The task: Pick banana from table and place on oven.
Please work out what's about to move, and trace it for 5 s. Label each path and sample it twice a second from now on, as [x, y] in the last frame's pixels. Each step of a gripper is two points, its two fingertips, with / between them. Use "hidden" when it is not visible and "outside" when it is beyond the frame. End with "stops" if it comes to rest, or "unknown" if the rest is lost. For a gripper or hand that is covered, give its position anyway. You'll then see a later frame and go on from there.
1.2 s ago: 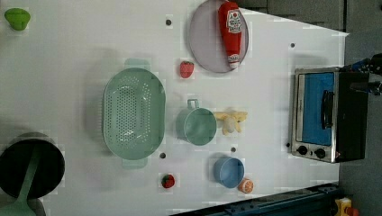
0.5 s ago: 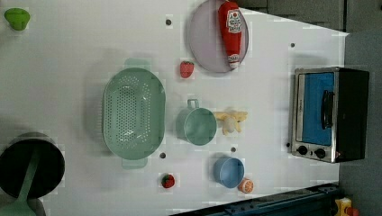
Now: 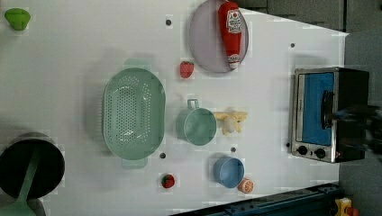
peeled toy banana: [230, 121] [230, 121] [230, 121] [230, 121] [228, 121] [230, 119] [254, 107] [310, 107] [351, 111] [372, 109] [373, 113]
robot gripper: [327, 116]/[340, 139] [289, 112]/[303, 132] [250, 108]/[267, 126] [233, 109]/[247, 122] [229, 112]/[239, 122] [229, 113]/[236, 119] [255, 102]/[262, 108] [313, 100]/[320, 109] [354, 104]/[362, 113] [374, 103]/[379, 111] [372, 105]/[380, 116]

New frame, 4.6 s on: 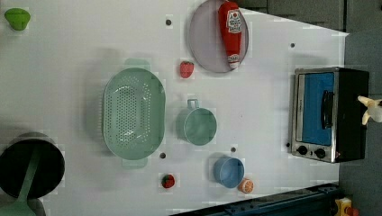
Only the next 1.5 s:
peeled toy banana: [376, 110] [371, 115] [367, 120] [364, 123]
robot gripper: [378, 103]/[380, 112] [369, 106]/[380, 117] [360, 109]/[380, 123] [355, 111]/[379, 126]

